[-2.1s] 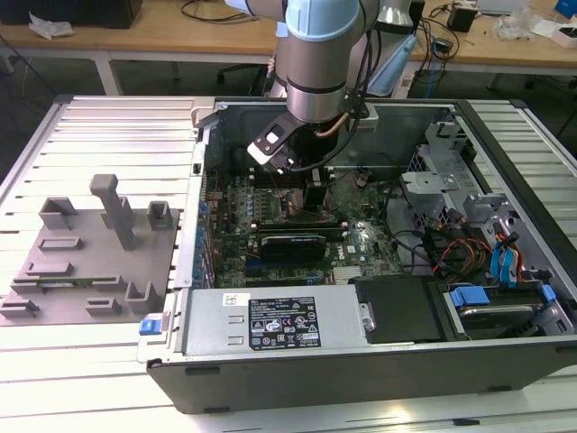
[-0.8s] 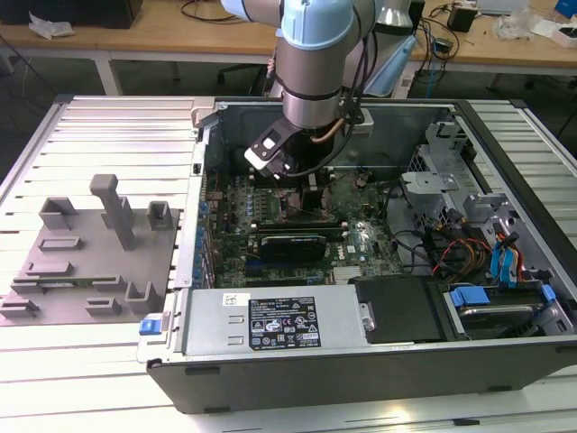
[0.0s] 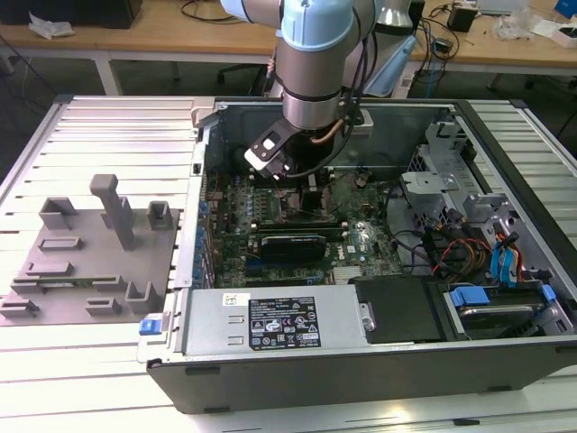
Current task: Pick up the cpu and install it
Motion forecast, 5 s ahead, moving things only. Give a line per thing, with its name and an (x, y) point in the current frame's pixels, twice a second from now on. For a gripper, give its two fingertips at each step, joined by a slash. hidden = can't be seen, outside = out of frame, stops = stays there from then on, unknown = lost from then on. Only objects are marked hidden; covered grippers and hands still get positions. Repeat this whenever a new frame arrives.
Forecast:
gripper: (305, 216)/(302, 197) (305, 216)/(302, 197) (305, 216)/(302, 197) (305, 218)/(302, 196) (305, 216)/(302, 195) (305, 216)/(302, 194) (305, 214)/(303, 192) (306, 210)/(303, 188) (306, 210)/(303, 189) (305, 204)/(304, 196) (304, 200)/(304, 200)

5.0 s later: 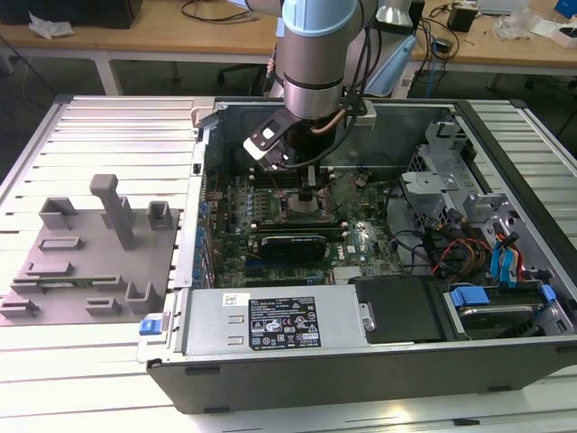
gripper: (304, 200)/(304, 200) (304, 203)/(304, 202) (304, 204)/(304, 203) (304, 204)/(304, 204) (304, 203)/(304, 203) (305, 197)/(305, 197) (306, 187)/(306, 187) stops

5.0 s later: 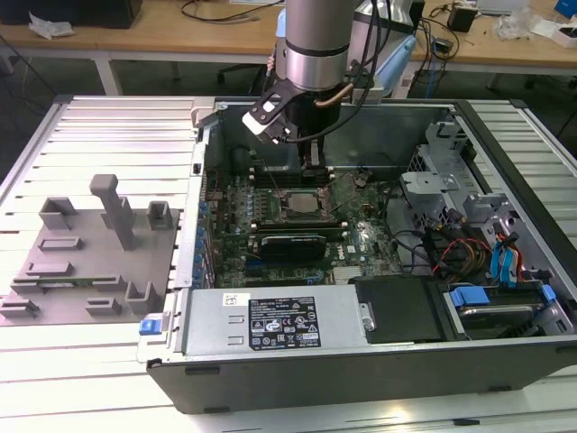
gripper: (307, 184)/(307, 183) (308, 176)/(308, 175) (309, 173)/(309, 173) (315, 173)/(315, 173) (331, 173)/(331, 173) (348, 173)/(348, 173) (362, 173)/(362, 173) (367, 178)/(367, 177) (367, 183)/(367, 183) (365, 189)/(365, 189) (365, 189)/(364, 189)

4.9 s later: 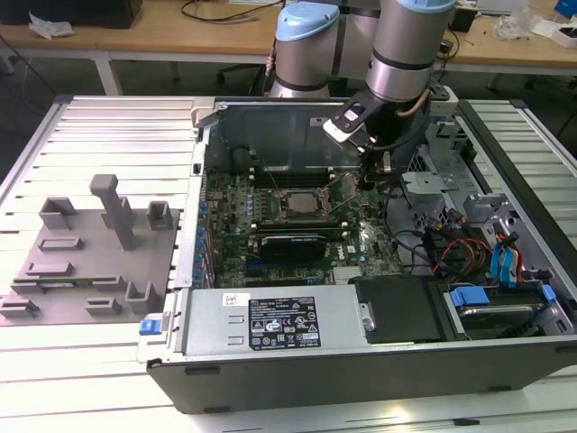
metal CPU socket retention plate: (340, 192) (340, 192) (339, 192) (336, 190) (332, 189) (327, 189) (323, 189) (318, 189) (303, 201) stops
gripper: (365, 189)/(364, 189) (362, 189)/(362, 189) (359, 189)/(359, 189) (356, 188)/(355, 188) (348, 187)/(348, 187) (341, 187)/(341, 186) (334, 186)/(334, 186) (330, 186)/(330, 186) (329, 186)/(329, 186) (324, 186)/(324, 186) (321, 187)/(321, 187)

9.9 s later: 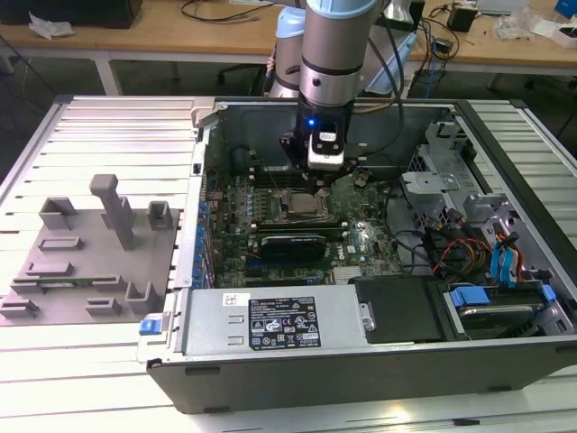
gripper: (312, 193)/(312, 193) (313, 193)/(312, 193) (313, 193)/(312, 193) (313, 193)/(312, 193) (313, 193)/(313, 193) (313, 194)/(313, 194) (313, 194)/(312, 194) (310, 195)/(310, 195) (297, 196)/(297, 196) (292, 200)/(291, 200) (288, 203)/(288, 203)

